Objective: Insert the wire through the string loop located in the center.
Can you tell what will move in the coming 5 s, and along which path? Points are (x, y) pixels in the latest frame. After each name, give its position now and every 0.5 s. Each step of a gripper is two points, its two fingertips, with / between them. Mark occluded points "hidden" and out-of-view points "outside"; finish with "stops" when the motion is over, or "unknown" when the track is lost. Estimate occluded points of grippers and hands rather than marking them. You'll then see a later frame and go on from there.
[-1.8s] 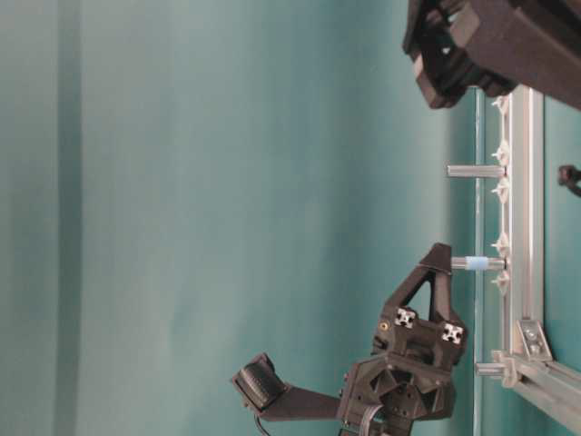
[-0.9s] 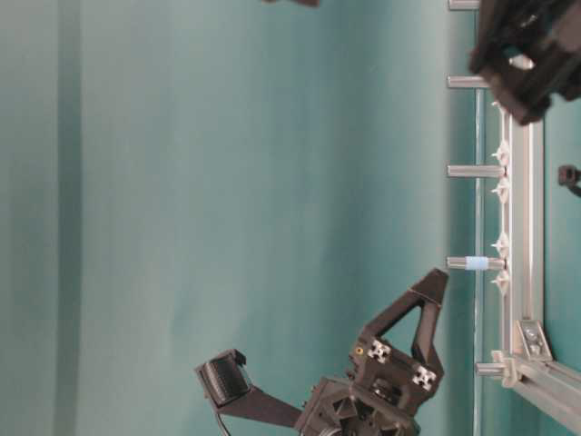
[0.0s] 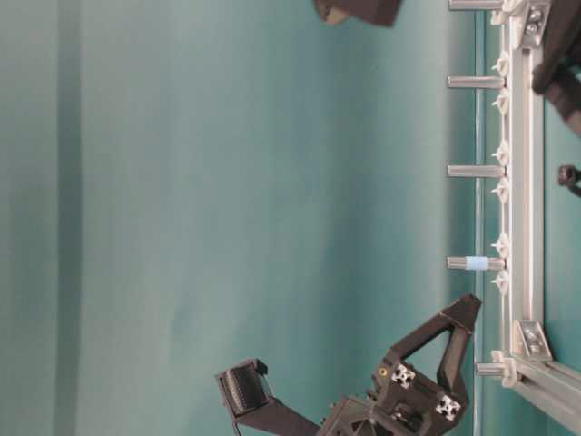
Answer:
left gripper: (476, 297)/(478, 299) (484, 304)/(486, 306) (492, 312)/(494, 313) (495, 314)/(497, 315) (498, 313)/(500, 315) (501, 311)/(502, 313) (505, 311)/(504, 311) stops

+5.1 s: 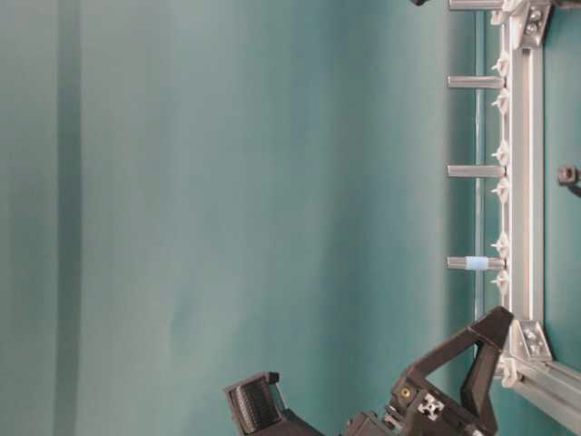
left gripper: (508, 311)/(507, 310) (510, 311)/(507, 309) (511, 309)/(508, 307) (511, 305)/(506, 301) (500, 323)/(492, 314) (481, 356)/(467, 340) (462, 389)/(443, 366) (485, 385)/(460, 358) (579, 273)/(550, 256) (579, 266)/(579, 239) (579, 270)/(579, 247)
right gripper: outside outside outside (579, 98)/(579, 96) (579, 112)/(579, 110) (579, 136)/(579, 134) (579, 160)/(579, 158) (579, 167)/(579, 165) stops

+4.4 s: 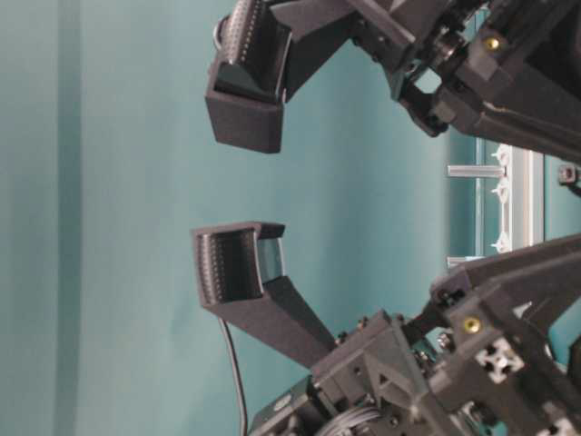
left gripper: (579, 265)/(579, 238) (579, 269)/(579, 246) (579, 273)/(579, 254) (579, 277)/(579, 262) (579, 277)/(579, 263) (579, 277)/(579, 263) (579, 276)/(579, 262) (579, 289)/(579, 276) (579, 356)/(579, 344) outside outside
right gripper: (579, 168)/(579, 166) (579, 168)/(579, 167) (579, 169)/(579, 167) (579, 169)/(579, 167) (579, 172)/(579, 171) (579, 174)/(579, 173) (579, 167)/(579, 140) (568, 144)/(579, 104) (553, 108)/(579, 62) (550, 92)/(579, 45) (551, 91)/(579, 45)

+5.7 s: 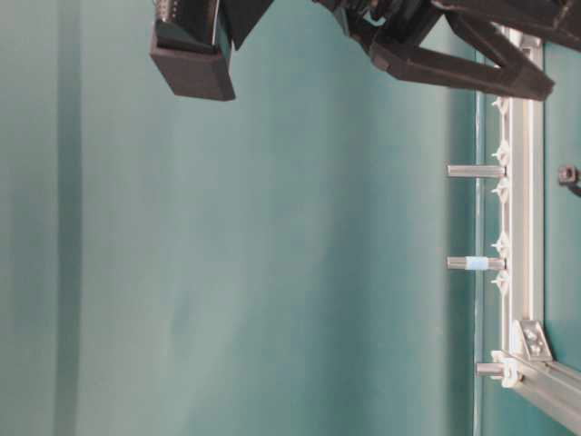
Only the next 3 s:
right gripper: (551, 91)/(579, 45) (552, 90)/(579, 44) (552, 90)/(579, 44) (554, 89)/(579, 43) (556, 87)/(579, 41) (533, 92)/(579, 54) (481, 74)/(519, 36)

